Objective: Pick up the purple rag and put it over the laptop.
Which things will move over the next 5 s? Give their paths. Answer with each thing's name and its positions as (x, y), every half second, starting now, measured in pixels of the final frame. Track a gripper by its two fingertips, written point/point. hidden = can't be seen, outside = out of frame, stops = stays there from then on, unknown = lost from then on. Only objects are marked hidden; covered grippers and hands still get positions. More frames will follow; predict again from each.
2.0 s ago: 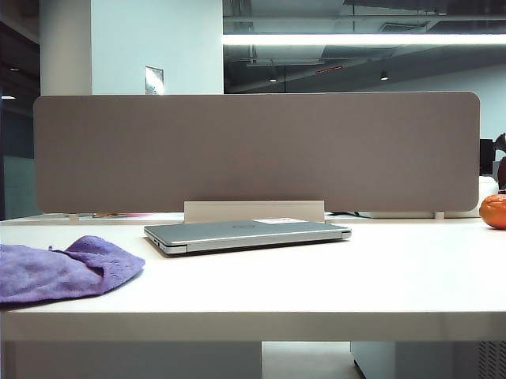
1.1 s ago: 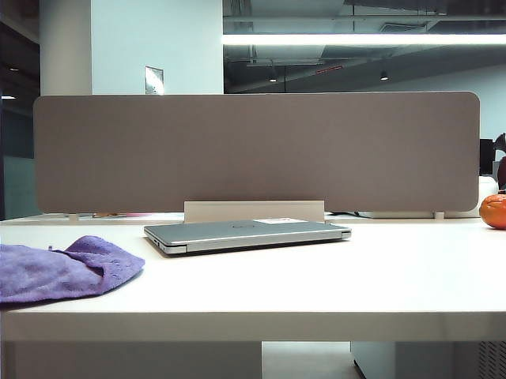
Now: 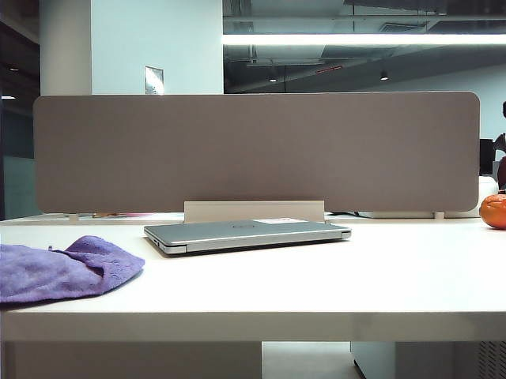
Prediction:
robot's left gripper: outside outside outside outside outside outside/(1, 206) outside/(18, 221) outside/(31, 229) outside/(20, 243) outside/(5, 273) outside

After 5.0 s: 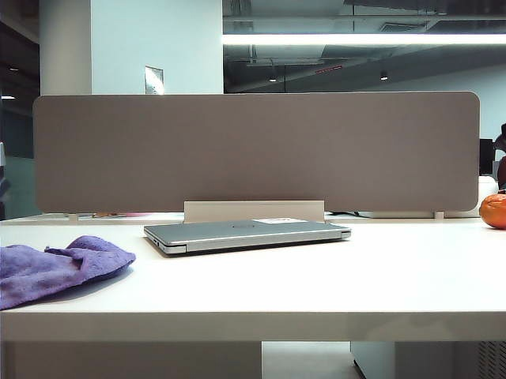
purple rag: (46, 269) (73, 216) (113, 172) (170, 167) (210, 176) (232, 197) (237, 209) stops
robot's left gripper: outside (49, 183)/(51, 181) (110, 98)/(112, 97) (189, 107)/(191, 106) (225, 117)/(226, 117) (238, 173)/(245, 170) (224, 199)/(255, 183) (199, 182)/(230, 166) (204, 119)/(206, 118) (183, 59)/(184, 58) (164, 35)/(166, 34)

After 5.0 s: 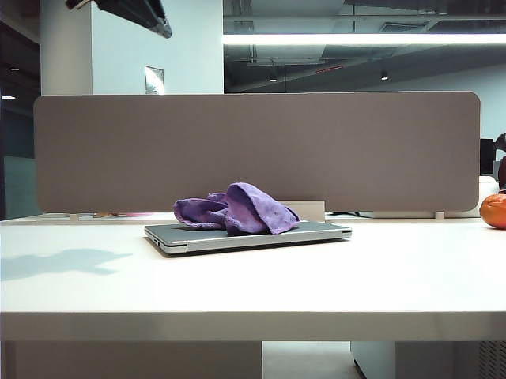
robot's left gripper: (167, 34)/(168, 34) outside outside (31, 39)/(32, 38) (23, 50)/(25, 49) (29, 47)/(31, 45) outside outside outside outside outside

